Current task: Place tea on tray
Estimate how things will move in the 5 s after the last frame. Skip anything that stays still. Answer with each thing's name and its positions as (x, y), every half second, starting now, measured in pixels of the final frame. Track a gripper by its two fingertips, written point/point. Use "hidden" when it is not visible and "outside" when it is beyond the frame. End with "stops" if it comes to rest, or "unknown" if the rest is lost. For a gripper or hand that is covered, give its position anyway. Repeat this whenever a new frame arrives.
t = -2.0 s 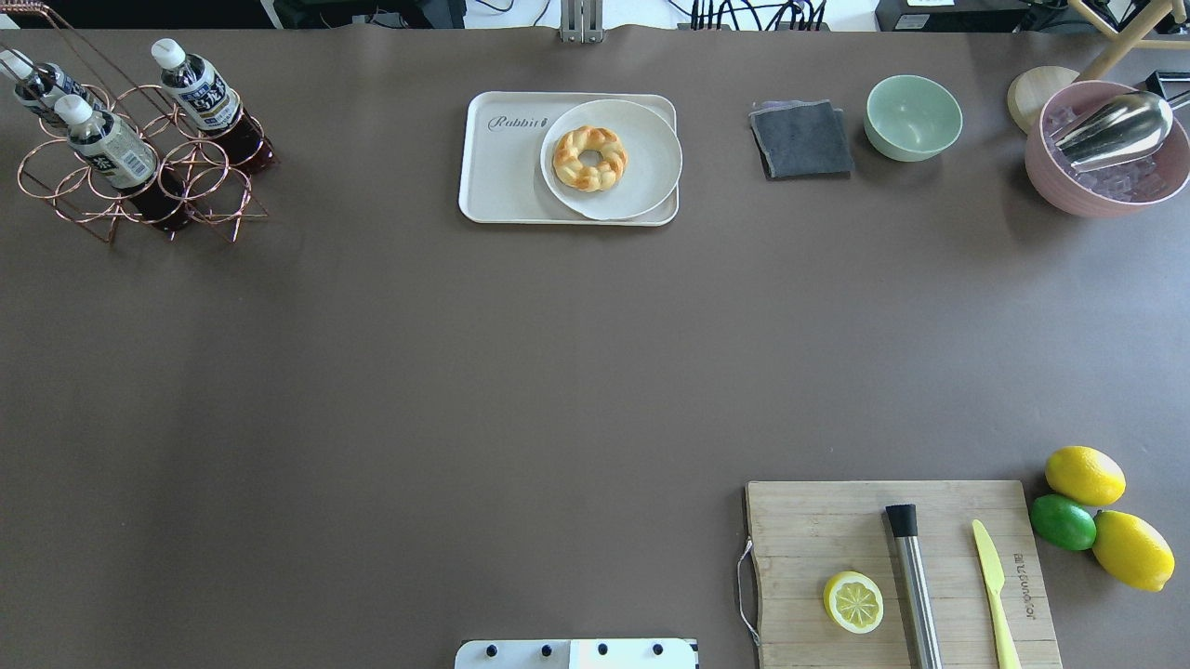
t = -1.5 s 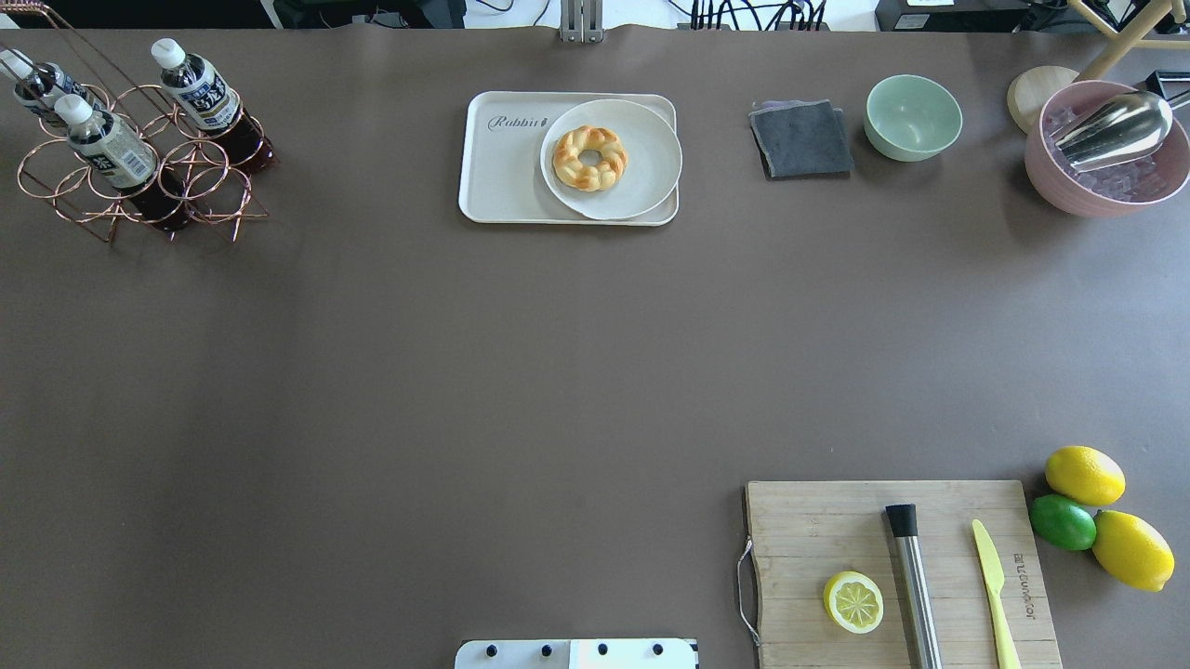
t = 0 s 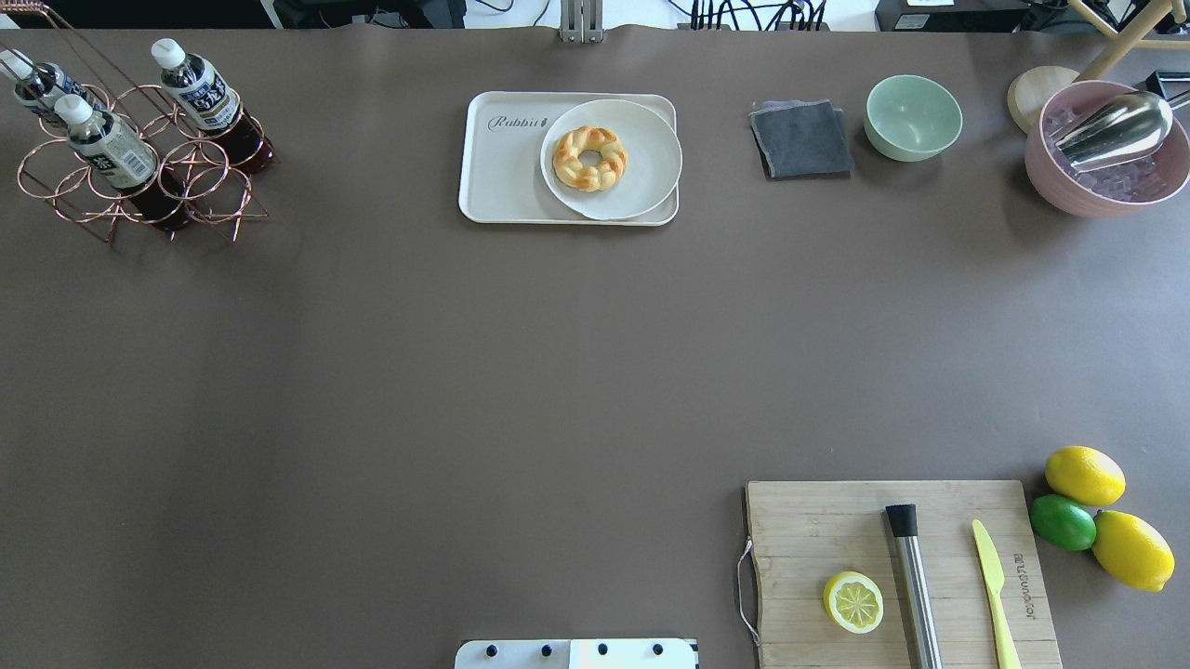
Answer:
dark tea bottle with white cap: (126, 165) (126, 165) (126, 165) (126, 165) (126, 165) (126, 165) (126, 165) (126, 165) (126, 165) (122, 159) (107, 137)
robot's left gripper: outside outside outside outside outside outside/(51, 151) (16, 135)/(92, 152) (28, 111)/(100, 128) (47, 106)/(106, 120) (64, 108)/(94, 114) (57, 80)/(87, 86)

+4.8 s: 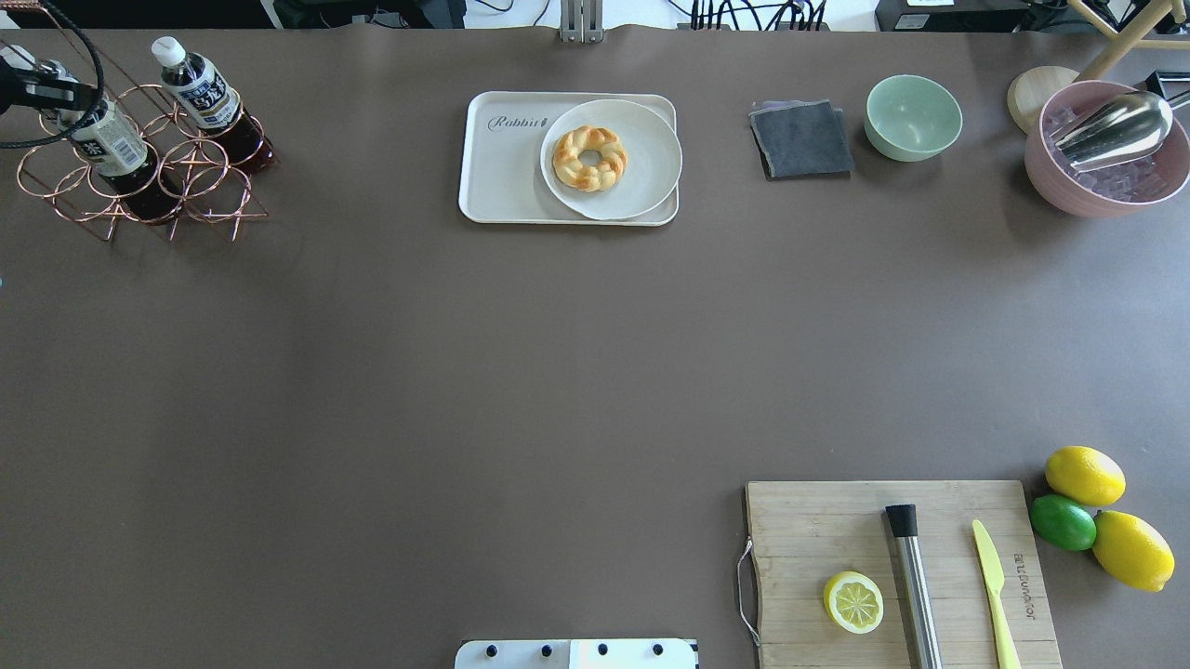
dark tea bottle with white cap: (115, 151) (94, 117) (84, 109) (75, 103) (184, 141) (397, 246) (523, 352) (557, 404) (562, 413) stops
robot's left gripper: (61, 95)/(91, 101) (40, 46)/(71, 52) outside outside (72, 44)/(108, 44) (334, 174)/(370, 175) (484, 297)/(518, 299) (529, 354)/(562, 358) (537, 371)/(572, 376) (521, 368)/(591, 378) (427, 290)/(516, 308)
robot's right gripper: outside outside outside outside outside outside outside outside outside outside (1127, 227)/outside

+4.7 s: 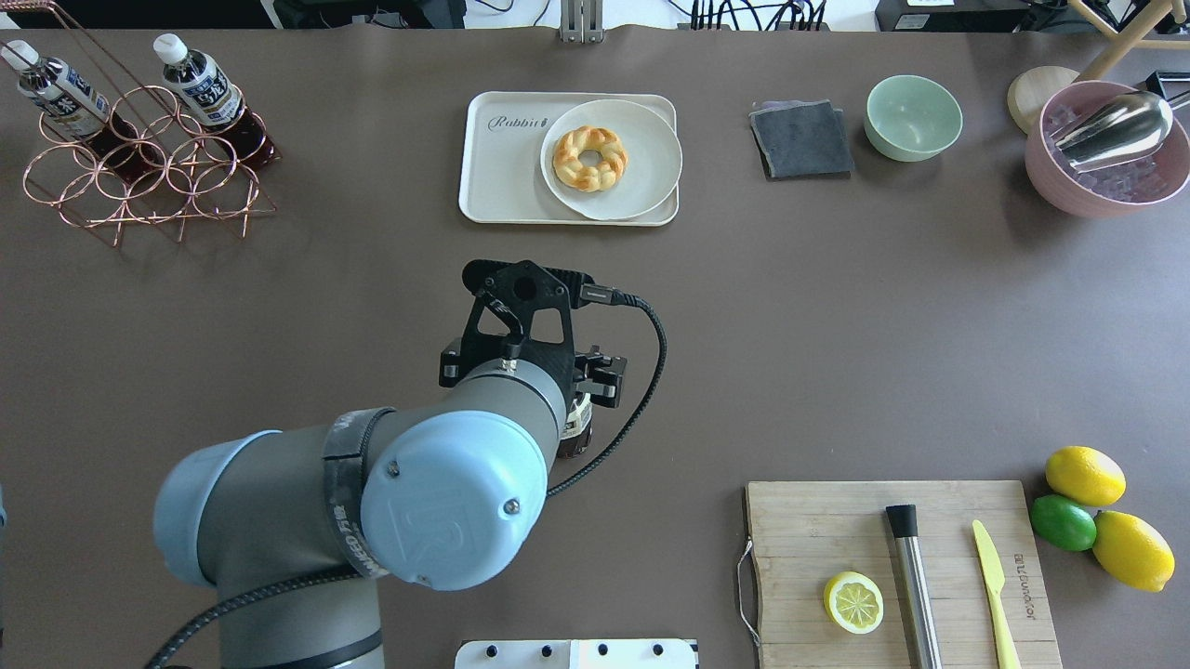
dark tea bottle with white cap: (562, 413) (562, 413) (562, 413) (562, 413) (562, 413) (562, 413) (562, 413) (540, 318) (516, 210) (496, 123) hidden
robot's left gripper: (507, 352)/(589, 364) (371, 252)/(459, 273) (226, 179)/(306, 208) (122, 139)/(201, 174) (17, 156)/(94, 194) outside/(54, 208) outside/(50, 208) stops
robot's right gripper: outside (1070, 227)/(1138, 239) (869, 307)/(944, 335) (697, 376)/(788, 399) (548, 397)/(641, 408) (522, 400)/(613, 401) (523, 396)/(596, 396) (538, 366)/(570, 365) (521, 221)/(553, 219) (496, 110)/(525, 110) (482, 69)/(510, 72)

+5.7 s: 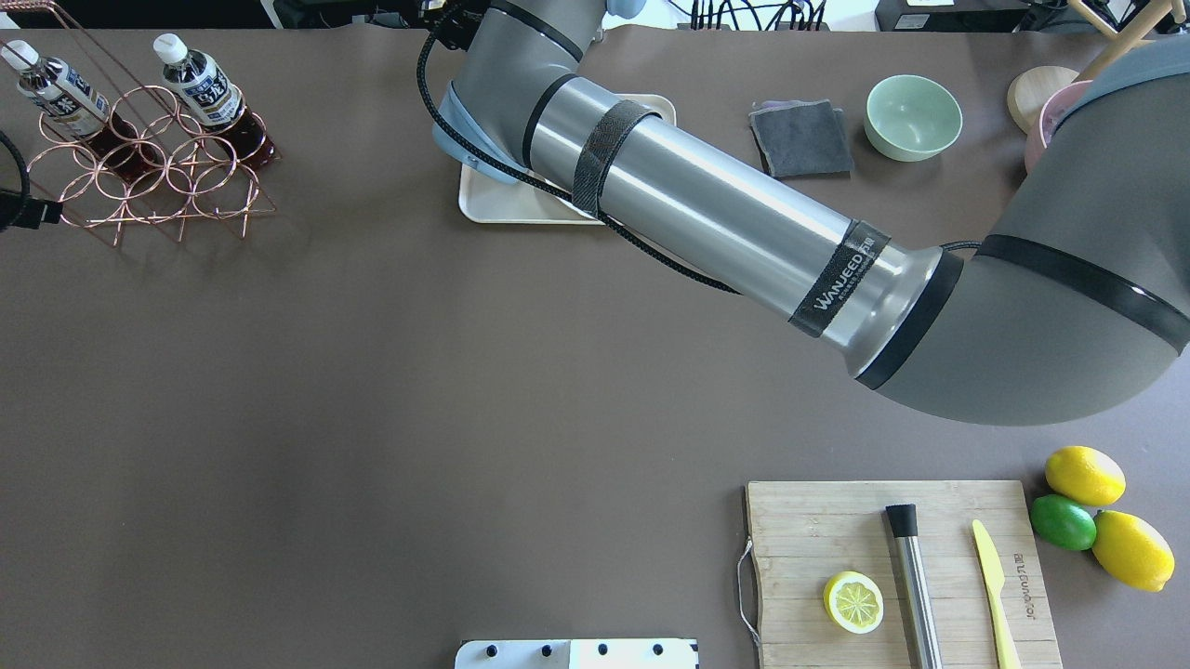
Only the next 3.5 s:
robot's left gripper: outside/(50, 211) outside/(49, 212) outside/(45, 216) outside outside outside stops
robot's right gripper: (477, 66)/(504, 69) (461, 66)/(512, 71) (486, 41)/(563, 51) (686, 35)/(758, 32) (967, 50)/(1029, 39) outside outside outside

